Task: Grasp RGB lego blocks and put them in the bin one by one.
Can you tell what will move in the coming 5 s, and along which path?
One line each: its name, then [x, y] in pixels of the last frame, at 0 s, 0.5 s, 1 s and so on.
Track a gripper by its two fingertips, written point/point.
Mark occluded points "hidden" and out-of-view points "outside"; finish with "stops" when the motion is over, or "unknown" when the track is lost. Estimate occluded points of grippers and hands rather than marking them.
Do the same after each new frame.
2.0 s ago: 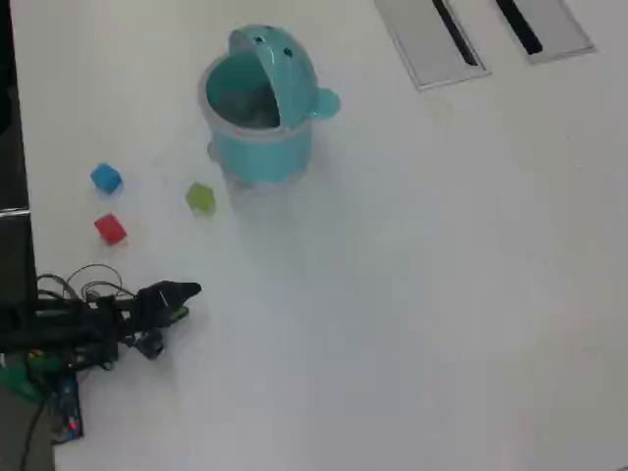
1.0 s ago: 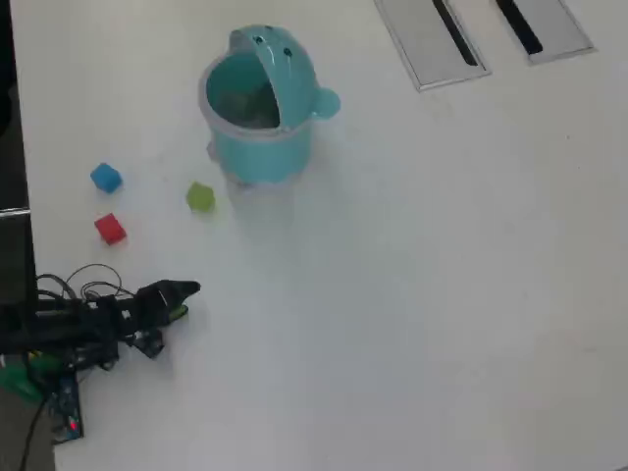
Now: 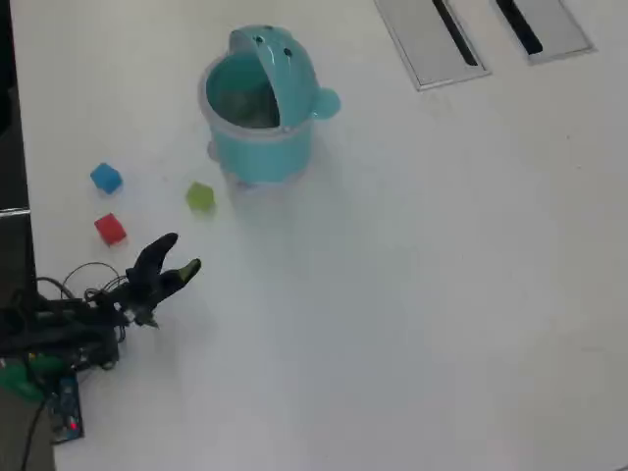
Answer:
gripper: [180, 236]/[194, 255] [178, 222]/[193, 238] [190, 195]/[205, 212] [165, 149]/[185, 173] [117, 167]/[142, 176] [94, 200]/[117, 196] [98, 230]/[121, 224] [93, 241]/[115, 233] [96, 238]/[117, 230] [97, 238]/[118, 229] [97, 227]/[115, 219]

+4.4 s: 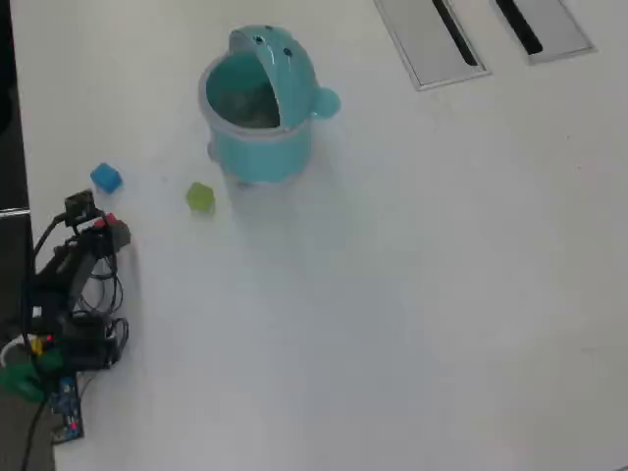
red block: [110, 229] [106, 222] [103, 215] [108, 183] [120, 133] [138, 89] [168, 52] [194, 61] [245, 111] hidden hidden
gripper: [97, 239]/[118, 231] [96, 229]/[115, 220] [98, 222]/[112, 217] [100, 193]/[115, 189] [113, 129]/[128, 129] [132, 75]/[147, 76] [159, 44]/[173, 46] [187, 51]/[201, 54] [202, 60]/[221, 65] [171, 56]/[192, 59] [148, 99]/[170, 100]

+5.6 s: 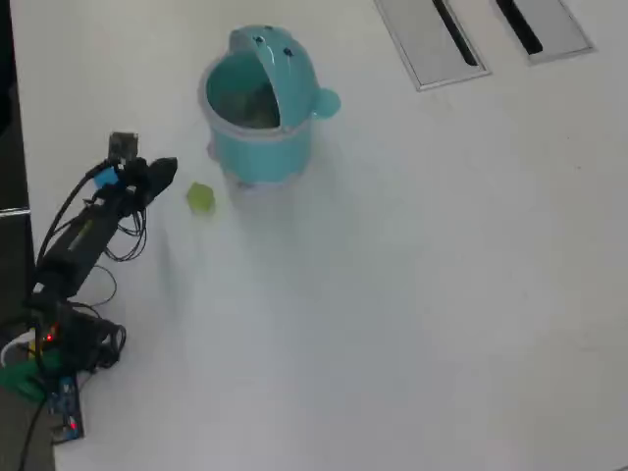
green block: [200, 197] [200, 197] [200, 197] [201, 197] [202, 197] [203, 196] [181, 150] [159, 103] [144, 62] [174, 52] [207, 63]
gripper: [146, 157]/[167, 157] [160, 179]/[180, 181] [170, 186]/[189, 188] [181, 197]/[200, 200] [193, 193]/[211, 197] [197, 190]/[209, 192] [183, 169]/[196, 172] [158, 109]/[172, 111] [126, 40]/[143, 42] [169, 41]/[184, 43] [202, 57]/[217, 61]

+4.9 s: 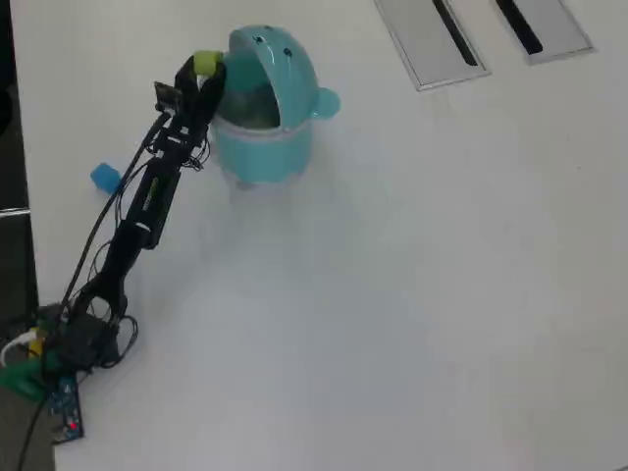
gripper: [200, 54]/[215, 58] [200, 65]/[219, 70] [154, 53]/[175, 56] [83, 60]/[108, 61] [32, 94]/[56, 90] [17, 110]/[43, 106] [15, 141]/[39, 134] [21, 158]/[44, 151] [27, 159]/[46, 154] [36, 192]/[54, 186] [48, 182]/[67, 179]

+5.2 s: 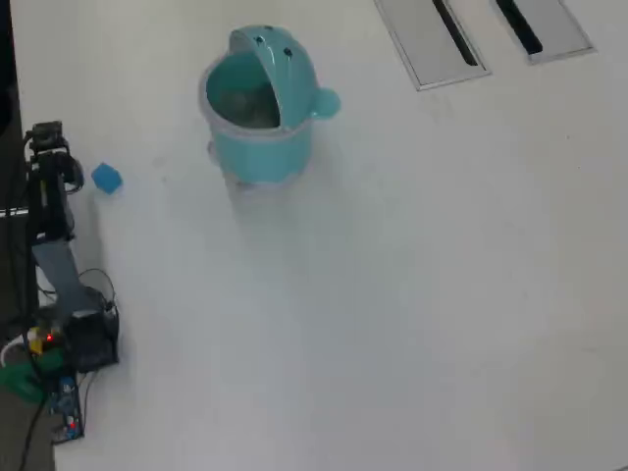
blue block: [106, 178] [106, 178] [106, 178] [106, 179] [106, 182] [108, 178] [119, 148] [134, 103] [147, 61] [170, 64] [196, 78]
gripper: [52, 177]/[71, 174] [58, 166]/[77, 163] [71, 166]/[89, 164] [91, 176]/[108, 172] [96, 179]/[110, 175] [102, 171]/[116, 168] [114, 151]/[128, 149] [121, 89]/[136, 88] [137, 48]/[152, 48] [161, 54]/[176, 55] [195, 64]/[208, 66]

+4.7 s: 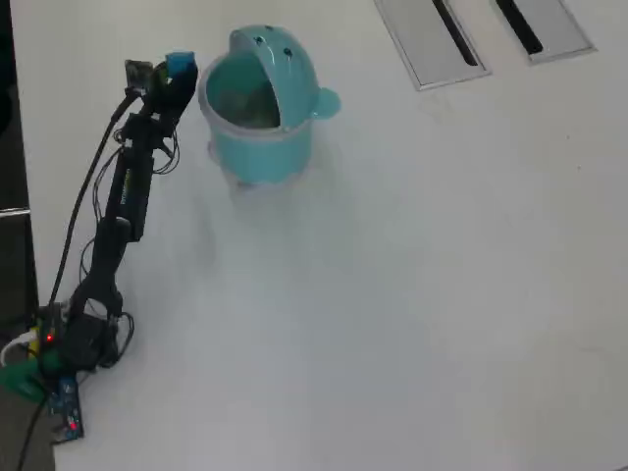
blue block: [180, 65] [207, 87] [234, 109] [255, 127] stops
gripper: [173, 58]/[187, 60] [200, 68]/[220, 71] [181, 63]/[204, 66] [157, 63]/[181, 68] [129, 63]/[154, 68] [115, 114]/[140, 118] [110, 122]/[136, 129] [114, 128]/[141, 140] [137, 141]/[162, 156] [157, 152]/[180, 172] [169, 172]/[190, 191]

